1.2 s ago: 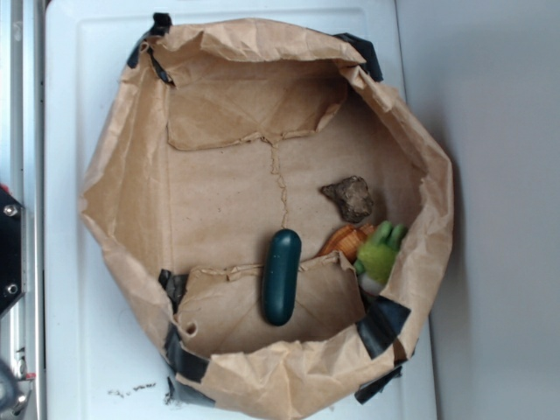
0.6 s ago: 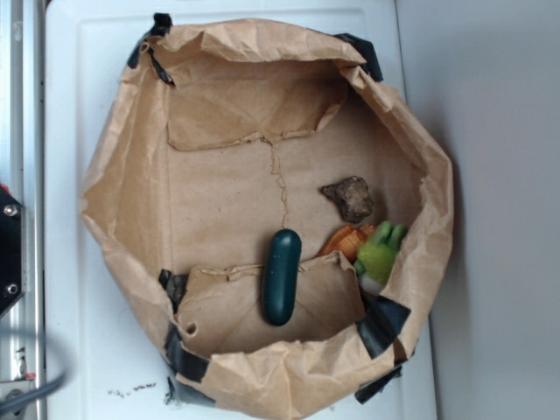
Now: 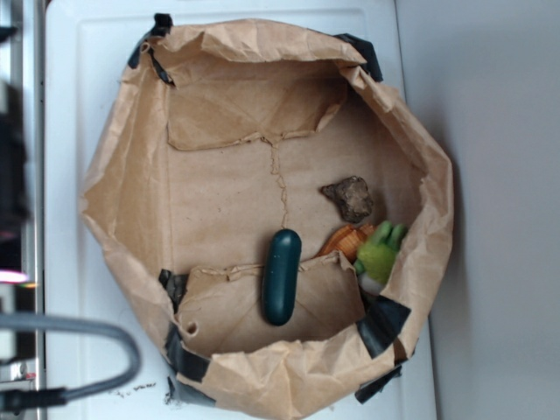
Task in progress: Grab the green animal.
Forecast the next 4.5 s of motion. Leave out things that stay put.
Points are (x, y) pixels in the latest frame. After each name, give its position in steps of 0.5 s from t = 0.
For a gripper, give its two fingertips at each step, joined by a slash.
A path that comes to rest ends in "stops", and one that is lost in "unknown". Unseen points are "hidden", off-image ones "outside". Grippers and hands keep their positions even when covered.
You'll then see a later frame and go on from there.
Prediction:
green plush animal: (380, 256) (380, 256) (380, 256) (380, 256) (380, 256) (391, 266) (394, 267) (392, 265) (358, 245) (287, 195)
dark green toy cucumber: (282, 277) (282, 277) (282, 277) (282, 277) (282, 277) (284, 279) (286, 279) (287, 279) (281, 281) (269, 285)
black robot gripper: outside (138, 164)/(138, 230) (174, 153)/(172, 219) (226, 157)/(220, 221) (296, 181)/(288, 244) (367, 209)/(357, 268) (391, 229)/(382, 276) (398, 244)/(392, 279) (362, 226)/(357, 260) (291, 173)/(285, 210)

